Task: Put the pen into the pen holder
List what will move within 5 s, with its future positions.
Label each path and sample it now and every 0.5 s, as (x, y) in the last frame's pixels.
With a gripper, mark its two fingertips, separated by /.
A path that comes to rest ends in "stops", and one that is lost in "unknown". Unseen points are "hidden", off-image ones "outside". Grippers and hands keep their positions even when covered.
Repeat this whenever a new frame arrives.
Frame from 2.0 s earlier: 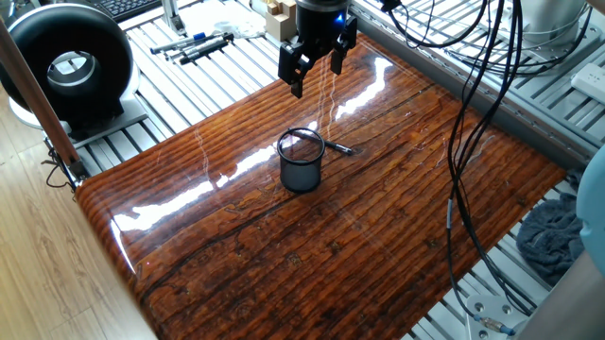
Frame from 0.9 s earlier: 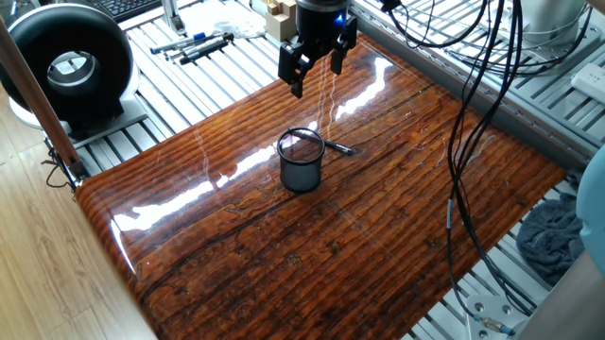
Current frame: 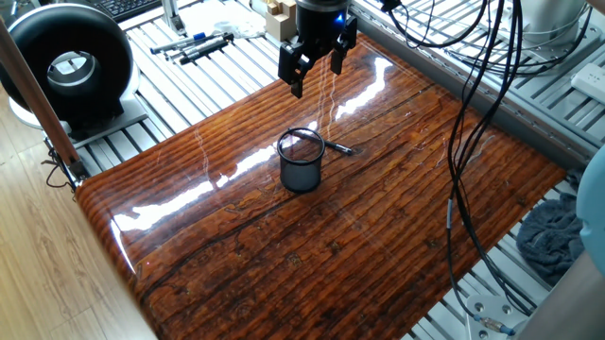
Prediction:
gripper: (298, 94)/(334, 74) (315, 89)/(316, 89) stops

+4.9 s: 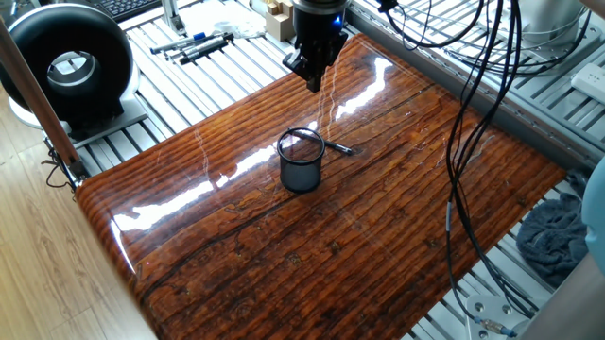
gripper: (312, 89)/(313, 89) (312, 89)/(313, 89) (313, 89)/(313, 89) (313, 89)/(313, 89) (313, 89)/(313, 89) (313, 88)/(313, 88) (323, 81)/(323, 81) (316, 84)/(317, 84) (316, 93)/(316, 93) (320, 102)/(320, 101) (320, 107)/(320, 106)

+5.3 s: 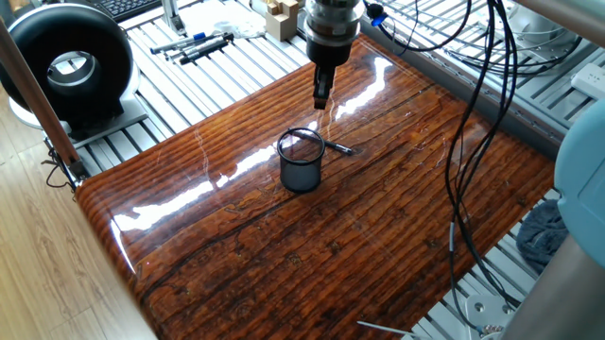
gripper: (319, 108)/(319, 107) (324, 106)/(324, 106) (328, 99)/(328, 98) (326, 106)/(328, 102) (322, 117)/(325, 110) (316, 123)/(321, 115) (311, 129)/(318, 119) (310, 133)/(316, 123) (308, 136)/(314, 126) (307, 138)/(312, 130) (306, 140)/(311, 131)

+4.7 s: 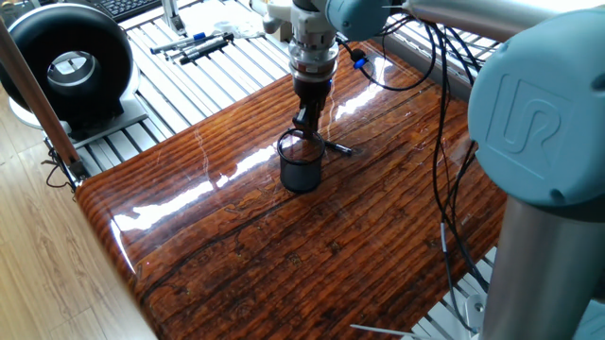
black pen: (320, 141) (320, 141) (320, 139) (320, 136) (309, 122) (294, 116) (284, 114) (288, 113) (282, 109) (272, 105) (264, 102)
gripper: (307, 139)/(312, 130) (306, 140)/(311, 132) (308, 136)/(308, 136) (307, 134)/(307, 134) (300, 121)/(300, 120) (280, 112)/(280, 112) (271, 110)/(271, 110) (274, 108)/(275, 108) (274, 106)/(274, 105) (261, 99)/(262, 99) (252, 94)/(252, 94)

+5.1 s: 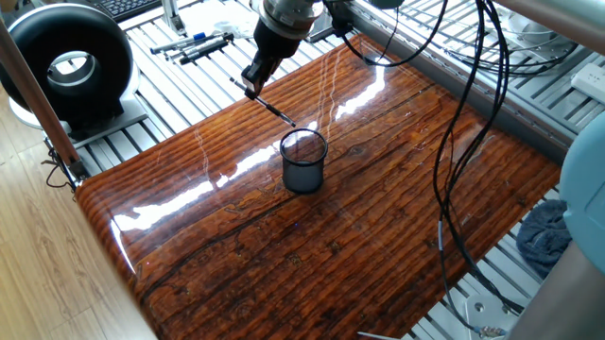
black pen: (263, 102) (264, 104) (266, 108) (270, 111) (274, 115) (277, 116) (278, 115) (277, 114) (289, 133) (288, 149) (288, 149)
gripper: (251, 95)/(251, 94) (252, 97)/(252, 97) (254, 100)/(255, 100) (259, 103)/(260, 103) (264, 108)/(266, 107) (264, 109)/(269, 106) (268, 107)/(269, 107) (266, 107)/(268, 105) (260, 109)/(270, 102) (260, 111)/(269, 103) (277, 121)/(285, 113)

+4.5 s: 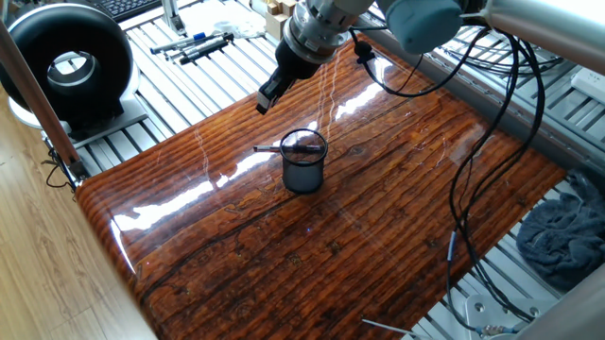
gripper: (260, 111)/(269, 103) (278, 122)/(285, 113) (282, 123)/(288, 114) (278, 120)/(283, 111) (275, 126)/(279, 117) (277, 134)/(280, 125) (277, 140)/(280, 131) (274, 142)/(277, 133) (271, 146)/(275, 138) (270, 151)/(273, 144) (270, 153)/(273, 146)

